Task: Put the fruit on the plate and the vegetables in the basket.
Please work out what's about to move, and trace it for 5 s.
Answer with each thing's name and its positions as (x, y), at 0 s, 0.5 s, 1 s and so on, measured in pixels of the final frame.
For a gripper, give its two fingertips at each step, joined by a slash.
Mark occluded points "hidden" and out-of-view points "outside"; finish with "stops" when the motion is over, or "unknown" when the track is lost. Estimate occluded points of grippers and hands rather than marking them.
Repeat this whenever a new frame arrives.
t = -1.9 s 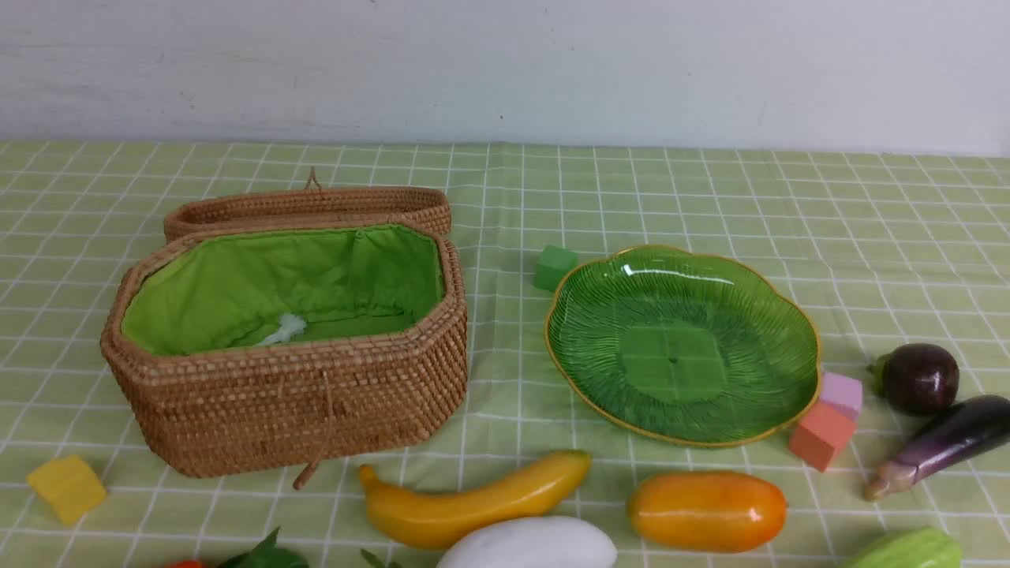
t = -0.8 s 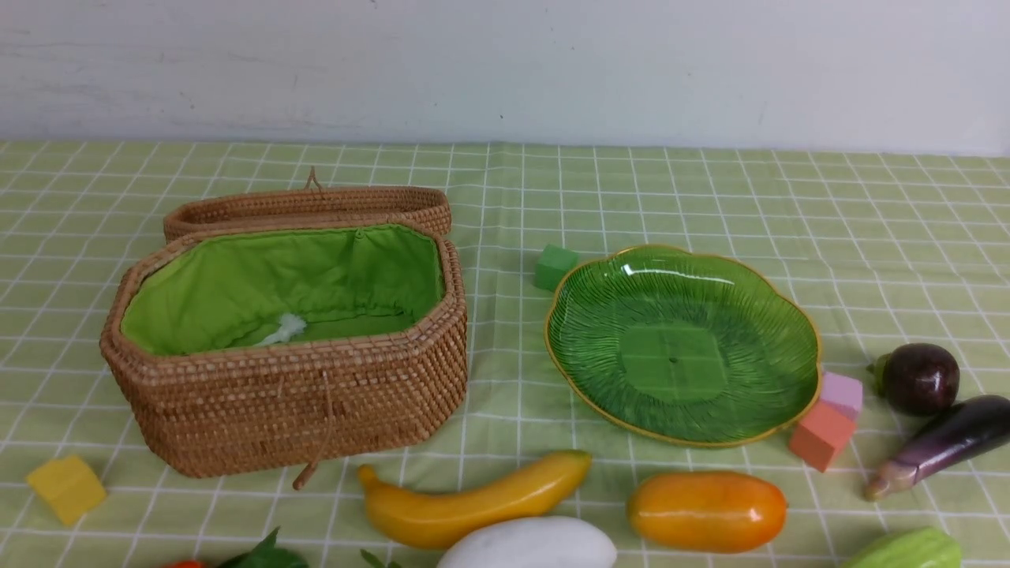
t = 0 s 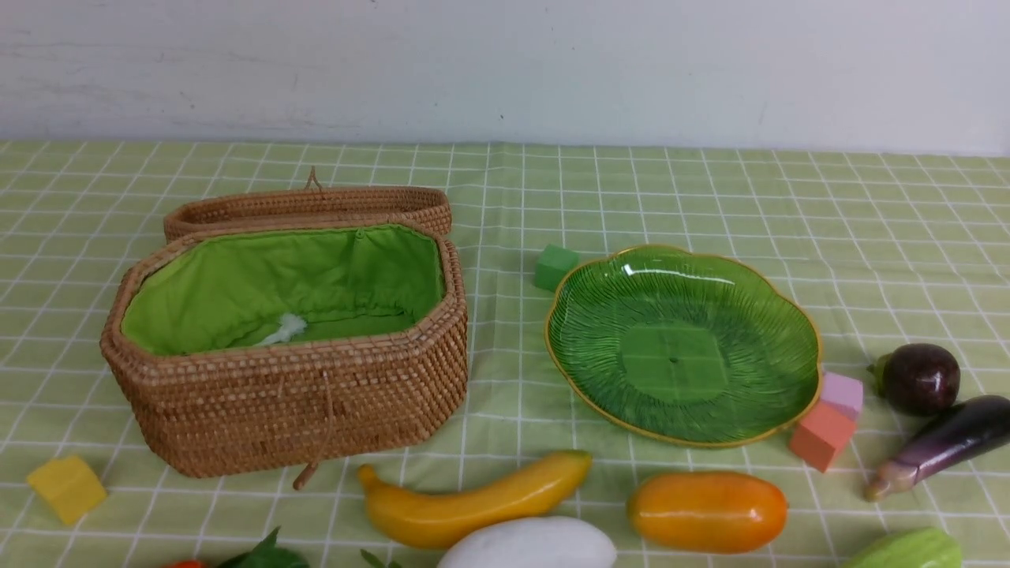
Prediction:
light green gourd: (903, 562) (903, 562) (903, 562) (903, 562) (903, 562) (903, 562) (903, 562) (902, 561) (900, 540) (833, 284) (449, 189)
robot's left gripper: outside outside/(38, 562) outside/(23, 541) outside/(15, 531) stops
robot's right gripper: outside outside outside outside (968, 491)/outside (891, 502)/outside (895, 523)/outside (876, 529)/outside (882, 546)/outside (816, 225)/(863, 250) (396, 134)/(442, 126)

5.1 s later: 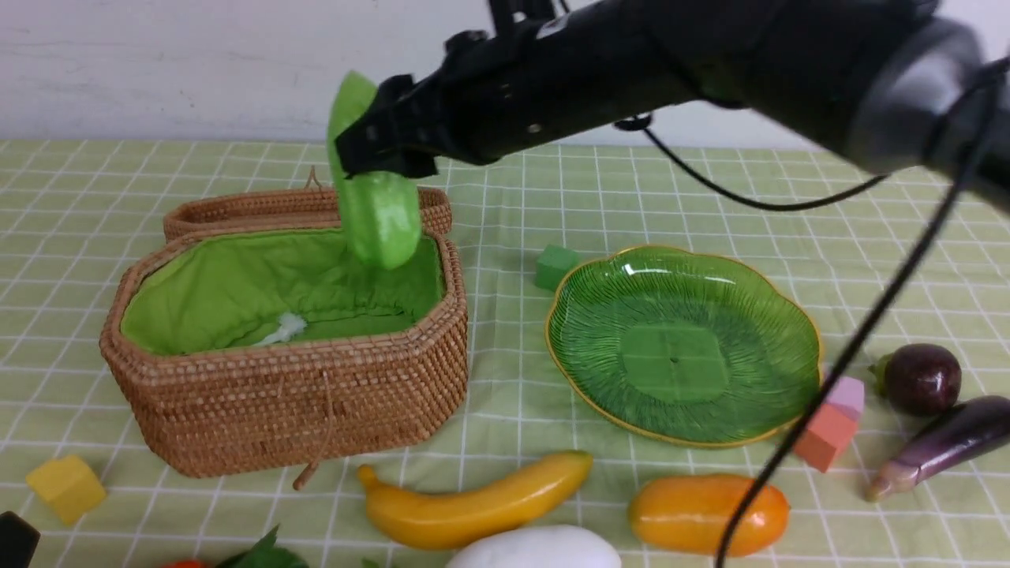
light green gourd: (372, 170) (363, 300) (328, 349) stops
yellow banana: (473, 503) (473, 503) (473, 503) (473, 503) (473, 504) (473, 506) (464, 483) (492, 341) (607, 313) (693, 303) (668, 360)
robot's right gripper: (352, 149)/(398, 138) (320, 200)/(384, 166) (468, 269)/(504, 209) (565, 442)/(561, 374) (574, 484)/(544, 421) (563, 511)/(539, 457) (560, 494)/(543, 455) (613, 371)/(596, 324) (732, 310)/(753, 287) (716, 350)/(753, 326) (753, 337)/(781, 288)

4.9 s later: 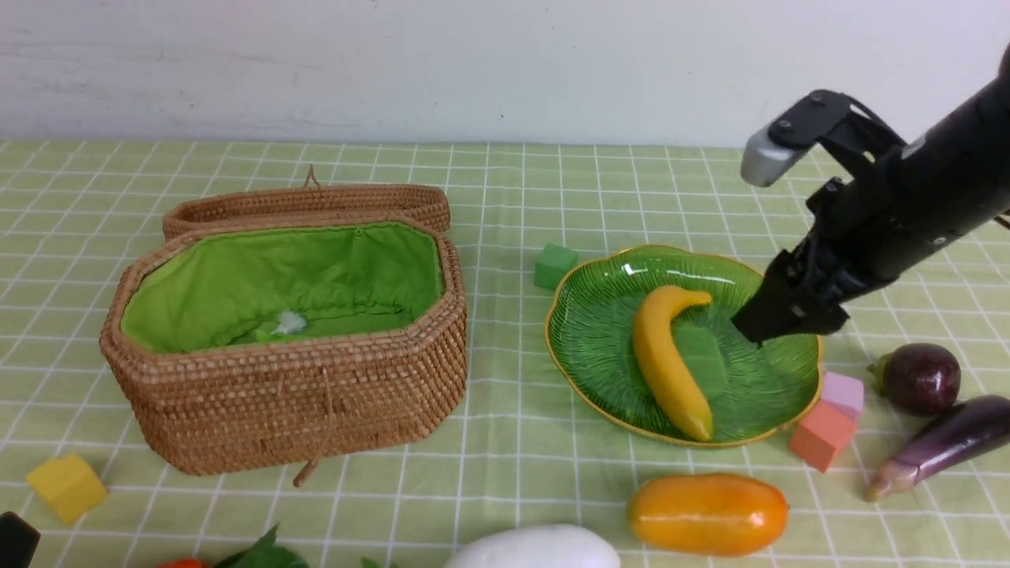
orange mango: (707, 511) (707, 511) (707, 511) (705, 512) (709, 446) (722, 303) (732, 286) (740, 337) (734, 348) (720, 349) (715, 350)
robot's right gripper: (743, 328)/(778, 284) (765, 512)/(770, 441) (752, 533)/(749, 460) (716, 558)/(712, 480) (714, 557)/(710, 486) (655, 322)/(692, 272) (702, 303)/(756, 288) (751, 292)/(821, 271) (893, 332)/(961, 304) (903, 373)/(967, 352) (897, 373)/(956, 356)

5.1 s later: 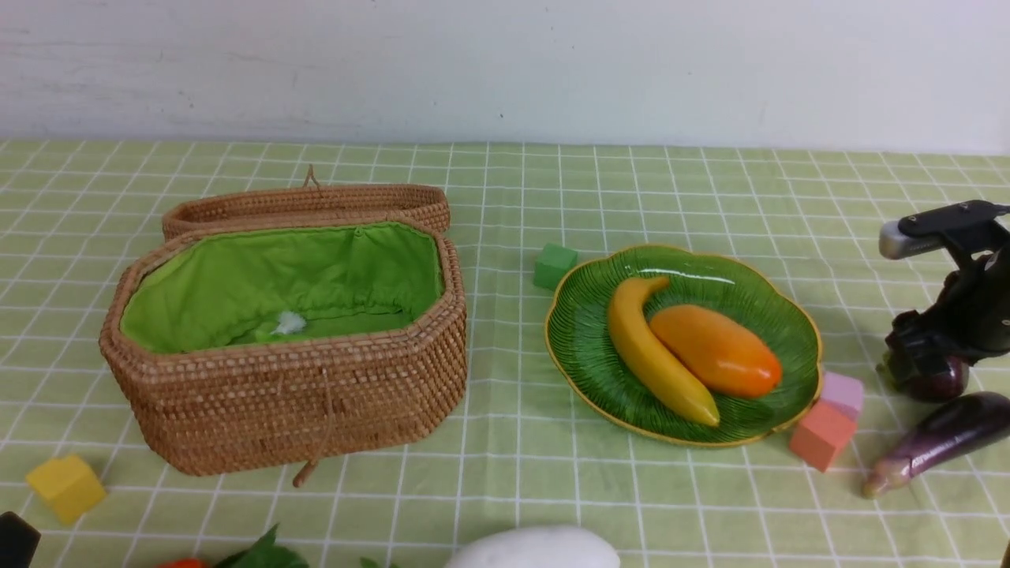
dark purple mangosteen: (928, 368) (810, 275) (775, 278) (741, 282) (707, 286) stops
purple eggplant: (947, 440) (947, 440) (947, 440) (947, 440) (947, 440) (947, 451) (977, 328) (573, 136) (356, 190) (317, 286) (316, 332)
robot's right gripper: (898, 372)/(958, 354) (788, 269)/(844, 261) (701, 267)/(759, 266) (795, 236)/(862, 242) (968, 367)/outside (919, 435)/(977, 494) (949, 316)/(996, 347) (544, 67)/(589, 51) (323, 213)/(354, 181) (309, 249)/(359, 201) (484, 333)/(508, 263)

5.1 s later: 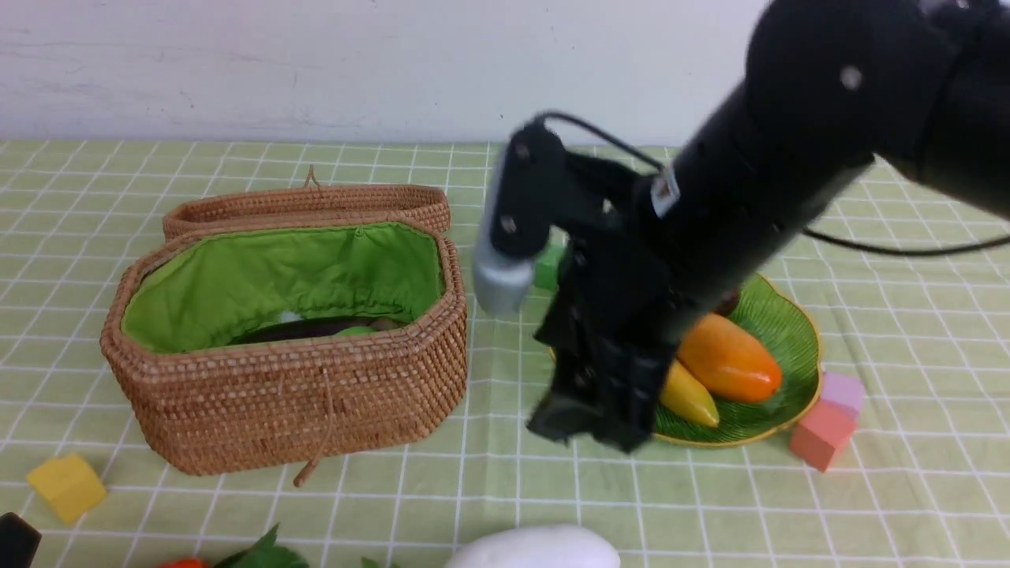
white radish: (527, 562) (528, 563) (529, 565) (461, 464) (393, 363) (350, 303) stops
robot's right gripper: (538, 418)/(547, 339) outside/(553, 512) outside/(540, 545) (312, 268)/(338, 195) (310, 245)/(352, 201) (375, 243)/(416, 178) (837, 54)/(837, 54) (911, 67)/(911, 67) outside outside outside

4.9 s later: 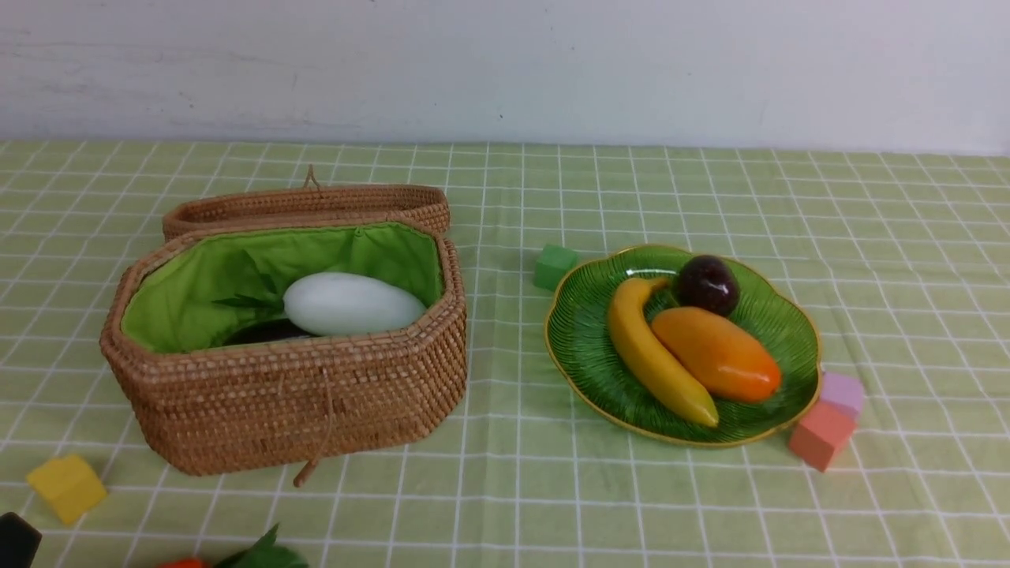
robot's left gripper: outside/(19, 535) outside/(19, 535) outside/(19, 535) outside outside (28, 343)/(75, 320) outside outside/(85, 517) outside/(173, 565) outside outside/(168, 565)

